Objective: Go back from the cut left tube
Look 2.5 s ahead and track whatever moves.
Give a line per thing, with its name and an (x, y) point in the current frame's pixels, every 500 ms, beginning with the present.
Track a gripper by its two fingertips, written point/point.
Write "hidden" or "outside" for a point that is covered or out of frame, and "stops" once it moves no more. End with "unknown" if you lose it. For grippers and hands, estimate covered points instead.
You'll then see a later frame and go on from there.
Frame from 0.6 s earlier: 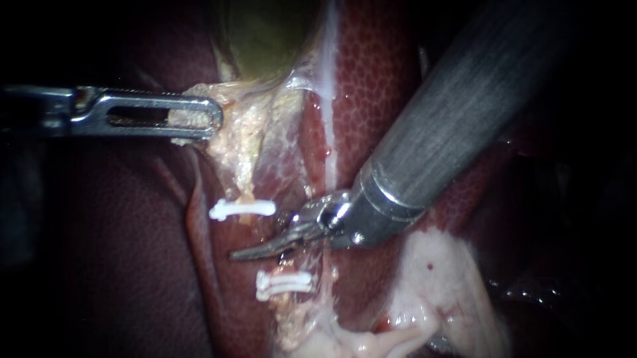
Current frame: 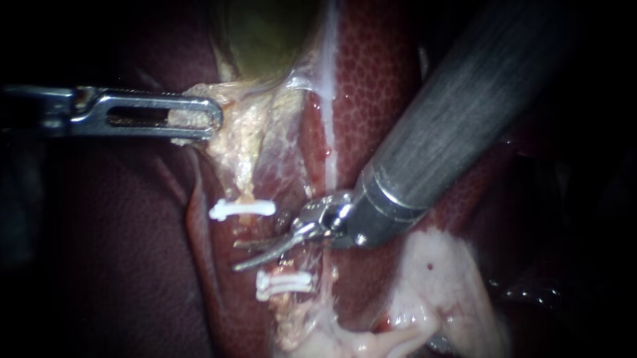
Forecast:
gallbladder with clipped duct: (253, 87) (253, 87) (253, 87) (253, 87) (259, 87) (270, 87)
left gripper: (222, 115)/(219, 121) (221, 115)/(218, 121) (220, 115)/(217, 121) (221, 115)/(218, 121) (231, 118)/(228, 124) (261, 130)/(258, 136)
right gripper: (234, 244)/(234, 268) (240, 242)/(241, 277) (284, 240)/(287, 284) (351, 196)/(359, 244) (383, 170)/(394, 222) (383, 170)/(393, 222)

